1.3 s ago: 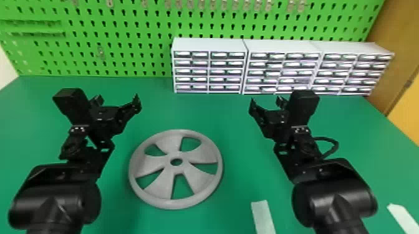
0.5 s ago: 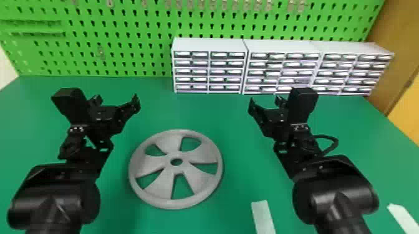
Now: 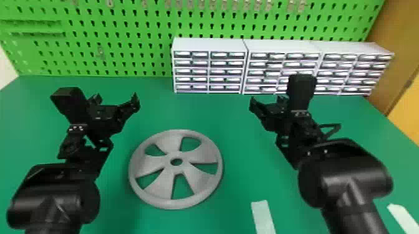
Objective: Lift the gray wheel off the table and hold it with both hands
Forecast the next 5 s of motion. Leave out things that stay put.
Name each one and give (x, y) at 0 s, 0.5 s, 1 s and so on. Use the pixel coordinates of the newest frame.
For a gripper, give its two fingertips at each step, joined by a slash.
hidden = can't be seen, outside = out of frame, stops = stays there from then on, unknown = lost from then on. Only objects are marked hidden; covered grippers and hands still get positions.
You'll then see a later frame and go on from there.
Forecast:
robot's left gripper: (104, 93)/(137, 92) (103, 92)/(136, 91) (104, 91)/(137, 90) (104, 89)/(137, 88) (101, 85)/(135, 85) (98, 81)/(133, 82) (98, 77)/(134, 79) (93, 82)/(129, 84) (86, 86)/(122, 88) (87, 82)/(123, 84) (88, 80)/(124, 82)
robot's right gripper: (254, 96)/(277, 95) (256, 98)/(280, 99) (237, 111)/(260, 114) (222, 122)/(246, 124) (213, 134)/(235, 135) (202, 148)/(225, 148) (200, 151)/(223, 151) (203, 154)/(225, 154) (205, 155)/(227, 156) (207, 158)/(229, 158) (206, 160)/(226, 160)

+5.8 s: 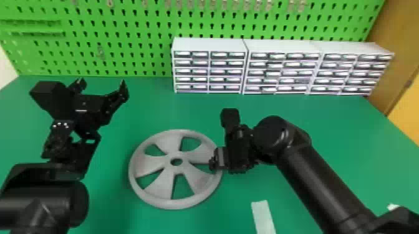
gray wheel: (175, 169) (177, 175) (177, 173) (177, 149) (176, 125) (178, 101) (177, 80) (173, 70) (170, 67) stops
robot's left gripper: (89, 78)/(125, 79) (89, 78)/(125, 80) (89, 78)/(126, 80) (91, 77)/(127, 78) (94, 76)/(131, 78) (102, 81)/(138, 81) (110, 85)/(145, 85) (111, 93)/(146, 90) (105, 98)/(140, 93) (106, 94)/(140, 89) (108, 93)/(138, 89)
robot's right gripper: (213, 165)/(226, 164) (220, 166)/(223, 166) (220, 164)/(223, 163) (219, 141)/(223, 141) (219, 118)/(223, 118) (223, 97)/(227, 97) (226, 79)/(230, 79) (223, 70)/(228, 70) (225, 63)/(229, 64) (220, 65)/(224, 65) (224, 64)/(229, 64)

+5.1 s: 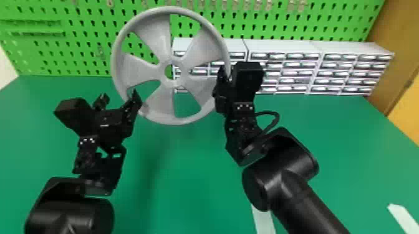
robot's left gripper: (110, 92)/(136, 88) (120, 91)/(130, 89) (123, 91)/(128, 89) (121, 91)/(126, 90) (124, 91)/(129, 90) stops
robot's right gripper: (225, 63)/(229, 63) (224, 61)/(228, 61) (223, 62)/(228, 62) (225, 65)/(229, 65) (226, 73)/(230, 73) (225, 75)/(230, 75) stops

